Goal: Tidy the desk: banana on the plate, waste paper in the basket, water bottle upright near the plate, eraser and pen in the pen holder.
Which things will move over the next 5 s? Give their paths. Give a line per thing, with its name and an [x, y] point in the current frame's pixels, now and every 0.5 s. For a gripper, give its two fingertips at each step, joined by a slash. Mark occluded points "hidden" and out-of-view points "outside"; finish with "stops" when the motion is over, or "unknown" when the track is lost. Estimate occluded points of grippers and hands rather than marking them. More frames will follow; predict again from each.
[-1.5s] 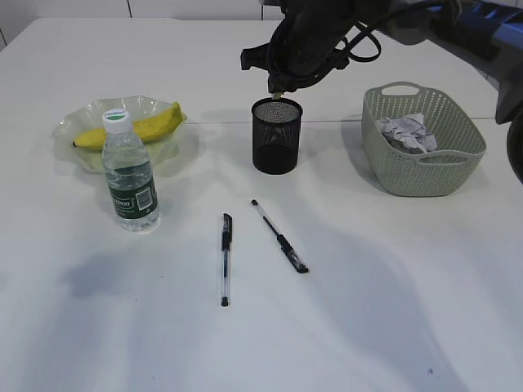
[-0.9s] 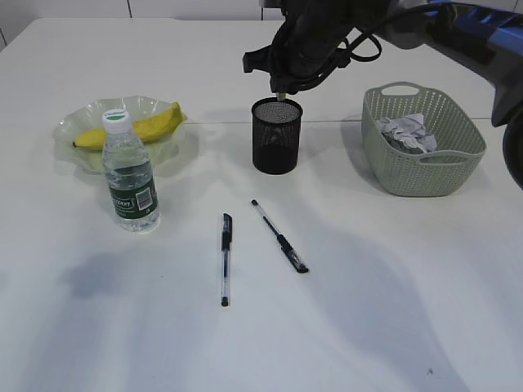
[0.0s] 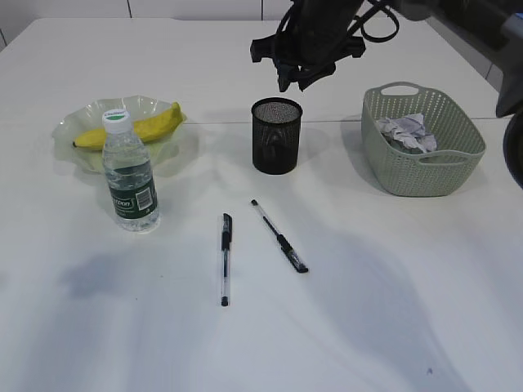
black gel pen: [226, 260] [226, 260] [226, 260] [226, 260] [226, 260] [226, 260] [226, 260] [226, 260] [229, 259] [228, 256] [227, 231]
robot's right gripper: [286, 86]/[302, 85] [269, 60]/[286, 61] [228, 77]/[247, 77] [225, 196]/[243, 192] [220, 217]/[239, 215] [212, 221]/[238, 220] [212, 242]/[239, 241] [218, 258]/[243, 257] [219, 258]/[237, 257] [226, 258]/[229, 258] [221, 234]/[224, 233]

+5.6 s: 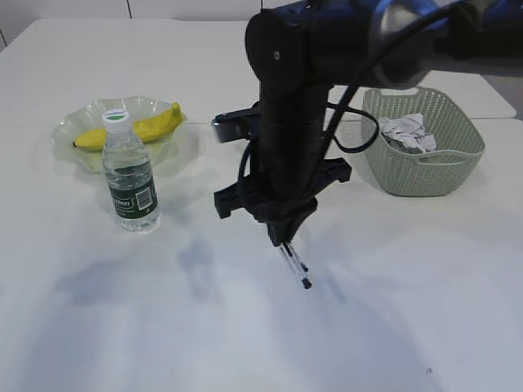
black gel pen: [284, 243] [311, 182] [338, 121] [320, 79] [294, 53] [284, 66] [279, 82] [278, 83] [266, 123] stops
robot's right gripper: [278, 238]/[281, 236] [354, 226]/[358, 225] [350, 132]/[353, 131] [321, 90]/[324, 89] [295, 66]/[297, 65] [283, 63]/[285, 63] [281, 83]/[283, 83] [279, 83]/[285, 81] [278, 82]/[286, 80] [287, 76]/[295, 75] [322, 59]/[333, 57]

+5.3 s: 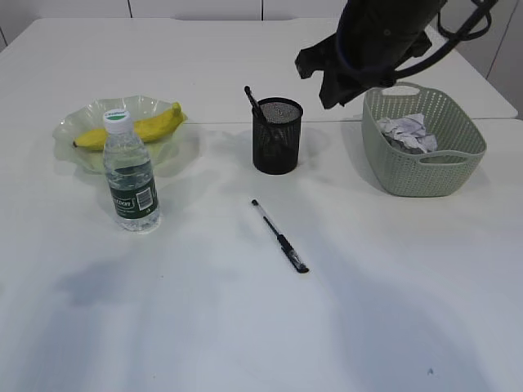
black gel pen: [279, 236] [279, 236] [279, 236] [279, 236] [279, 236] [279, 236] [279, 236] [279, 236] [279, 236] [275, 237] [289, 241]
robot's right gripper: [326, 104]/[338, 101] [323, 158]/[335, 155] [274, 192]/[297, 183] [275, 224]/[297, 215] [279, 245]/[300, 235] [288, 265]/[309, 255] [289, 269]/[309, 259] [290, 269]/[307, 261] [288, 275]/[303, 269] [292, 273]/[297, 271] [294, 270]/[299, 268]

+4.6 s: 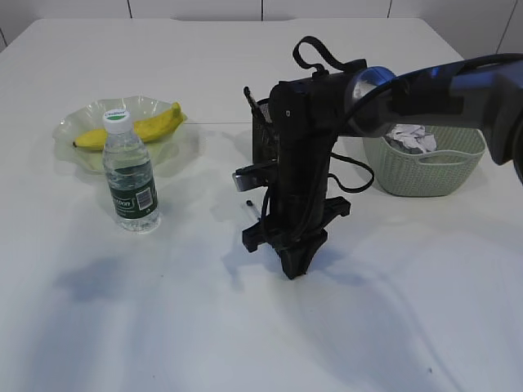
black gel pen: [275, 237] [291, 241] [318, 230] [353, 205] [322, 181] [275, 157] [264, 152] [263, 143] [264, 140] [267, 139] [275, 142]
robot's left gripper: outside outside outside outside outside outside [65, 164]/[92, 165] [71, 203]/[96, 205] [81, 201]/[104, 210] [133, 186]/[145, 210] [164, 147]/[166, 178]
robot's right gripper: [292, 274]/[297, 271] [297, 270]/[301, 268] [365, 309]/[370, 306] [405, 264]/[410, 259] [382, 269]/[386, 264] [333, 248]/[336, 242] [329, 246]/[331, 240] [325, 238]/[328, 232] [323, 232]/[326, 227] [322, 232]/[325, 227] [328, 245]/[331, 240]

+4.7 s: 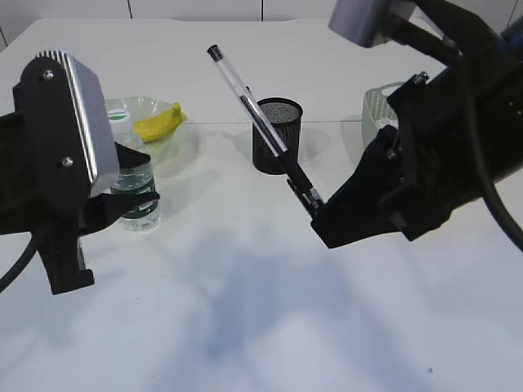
black gel pen: [268, 138] [280, 146] [293, 154] [294, 156] [295, 158] [293, 159] [283, 157] [270, 155] [257, 153] [241, 157] [231, 159]
robot's left gripper: [150, 161]/[159, 189] [192, 145]/[190, 177] [215, 137]/[209, 194] [225, 148]/[212, 205] [233, 122]/[218, 178] [275, 138]/[257, 190] [298, 105]/[280, 159] [306, 124]/[288, 173] [306, 125]/[288, 173] [290, 139]/[281, 161] [286, 144]/[281, 156]
robot's right gripper: [322, 232]/[326, 227] [328, 245]/[332, 240] [345, 245]/[349, 241] [344, 245]/[348, 241] [347, 252]/[351, 248] [339, 252]/[344, 249] [329, 265]/[333, 262] [318, 263]/[323, 260] [293, 242]/[298, 240] stops

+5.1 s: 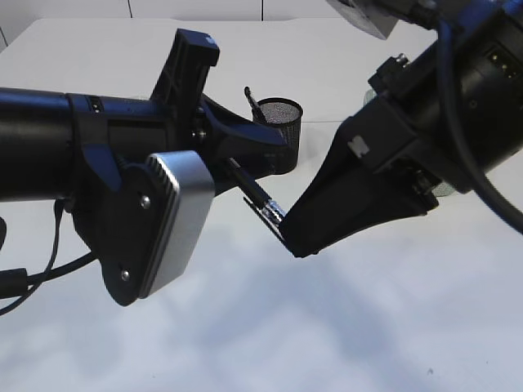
black gel pen: [230, 159] [227, 147] [224, 136] [223, 131] [222, 133] [220, 138] [219, 140] [221, 148] [223, 146] [222, 133] [224, 97]
robot's left gripper: [287, 143]/[281, 158] [279, 110]/[263, 155] [273, 127]/[257, 171] [267, 123]/[255, 160] [264, 129]/[256, 153] [261, 138]/[260, 142] [261, 138]/[260, 142] [258, 139]/[257, 143] [253, 135]/[252, 138] [250, 120]/[249, 124] [247, 87]/[248, 90]
robot's right gripper: [291, 242]/[294, 241] [285, 229]/[289, 228] [278, 204]/[282, 203] [285, 201]/[289, 200] [285, 201]/[289, 200] [285, 202]/[289, 201] [286, 203]/[289, 202] [301, 215]/[310, 211] [331, 191]/[357, 176] [455, 146]/[489, 126] [460, 143]/[495, 125]

